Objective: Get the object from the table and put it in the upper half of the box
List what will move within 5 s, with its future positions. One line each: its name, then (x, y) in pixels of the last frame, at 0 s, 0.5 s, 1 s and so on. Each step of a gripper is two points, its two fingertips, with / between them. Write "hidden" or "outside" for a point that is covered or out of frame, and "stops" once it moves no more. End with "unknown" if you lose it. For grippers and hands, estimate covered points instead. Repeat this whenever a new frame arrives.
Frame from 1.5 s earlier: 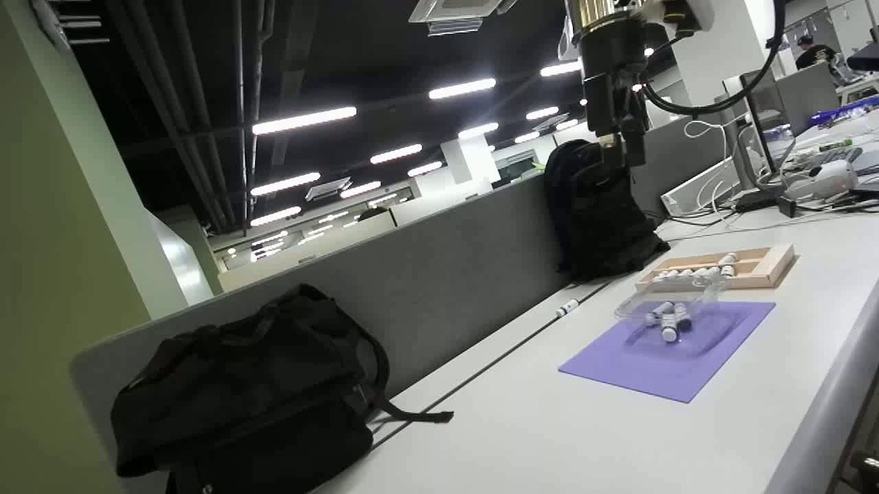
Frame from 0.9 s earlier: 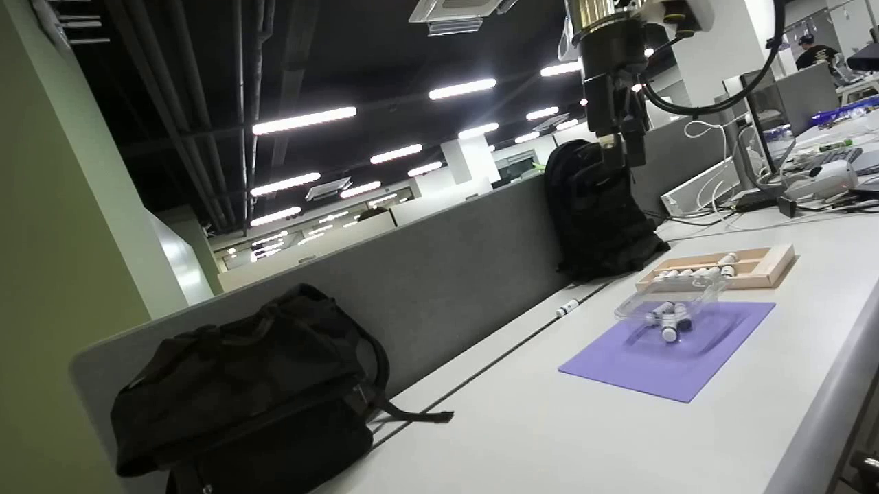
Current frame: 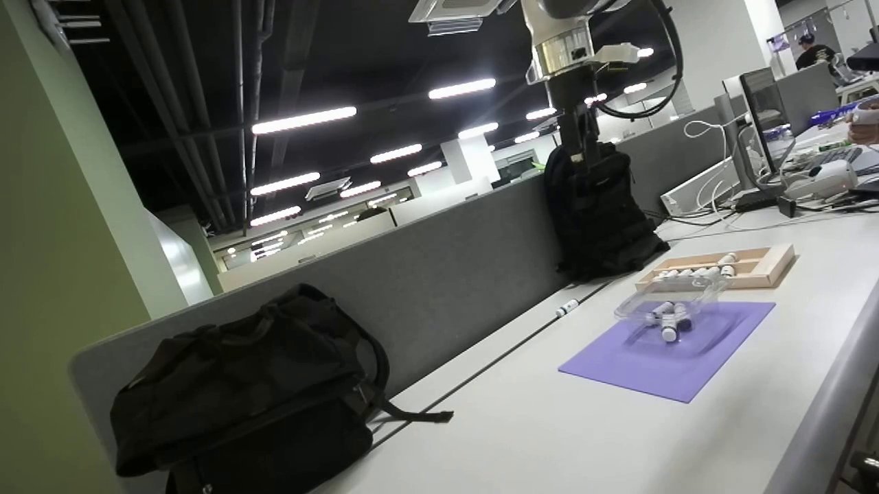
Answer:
gripper: (593, 163)/(583, 174) (559, 165)/(556, 183) (559, 163)/(555, 180) (557, 166)/(555, 183) (548, 167)/(551, 186) (548, 180)/(558, 191) (547, 180)/(557, 192) (546, 197)/(562, 204) (557, 226)/(577, 232) (555, 224)/(575, 229) (546, 233)/(566, 241)

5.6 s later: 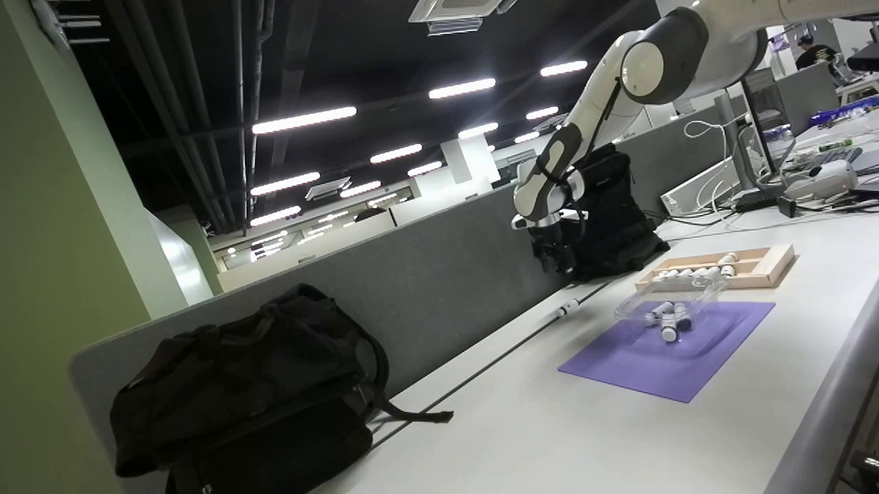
gripper: (548, 272)/(568, 279) (555, 296)/(575, 301) (562, 306)/(581, 310) (564, 304)/(573, 306) (568, 303)/(569, 303) (581, 308)/(581, 308) (567, 297)/(568, 297) (550, 286)/(562, 288) (564, 297)/(585, 300) (566, 296)/(587, 300) (571, 297)/(593, 300)

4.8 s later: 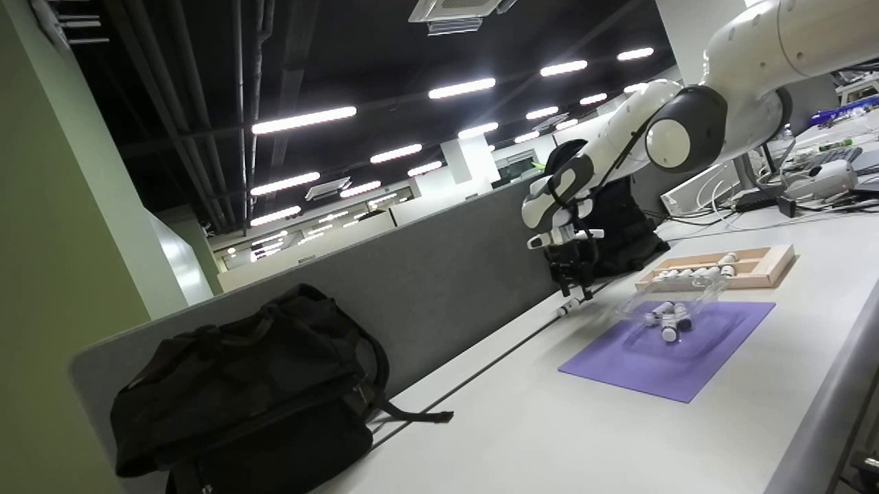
white glue stick: (569, 307) (569, 307) (569, 307) (568, 308) (568, 309) (567, 310) (567, 310) (566, 310) (569, 308) (575, 287) (589, 255)
gripper: (568, 296)/(589, 299) (573, 299)/(595, 301) (571, 299)/(594, 302) (569, 303)/(592, 305) (572, 310)/(595, 311) (572, 310)/(592, 313) (573, 309)/(583, 317) (574, 308)/(574, 318) (576, 310)/(574, 315) (584, 292)/(585, 295) (592, 247)/(597, 248)

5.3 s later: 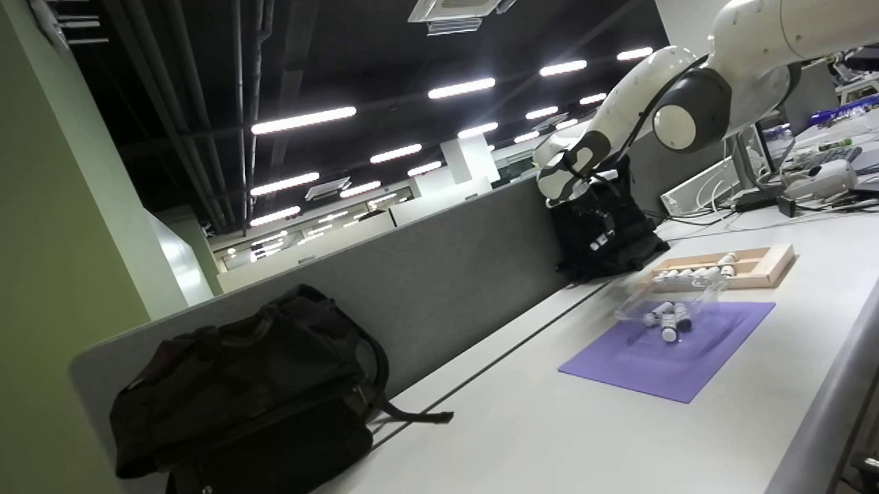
white glue stick: (602, 240) (602, 241) (609, 245) (623, 244) (636, 252) (646, 258) (656, 260) (663, 262) (668, 263) (660, 266) (659, 266)
gripper: (606, 237)/(611, 239) (605, 238)/(610, 239) (611, 243)/(618, 244) (624, 241)/(632, 241) (638, 252)/(646, 251) (649, 260)/(658, 258) (660, 259)/(668, 257) (668, 260)/(676, 258) (663, 263)/(683, 257) (656, 263)/(683, 255) (663, 268)/(676, 264)

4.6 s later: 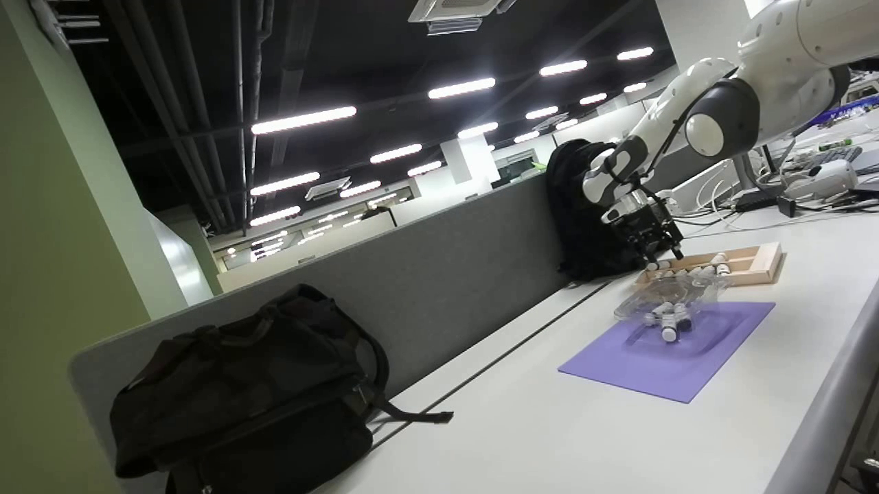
gripper: (657, 265)/(681, 258) (664, 268)/(674, 265) (661, 266)/(669, 264) (653, 267)/(674, 263) (641, 255)/(667, 249) (640, 261)/(652, 258) (643, 267)/(644, 267) stops

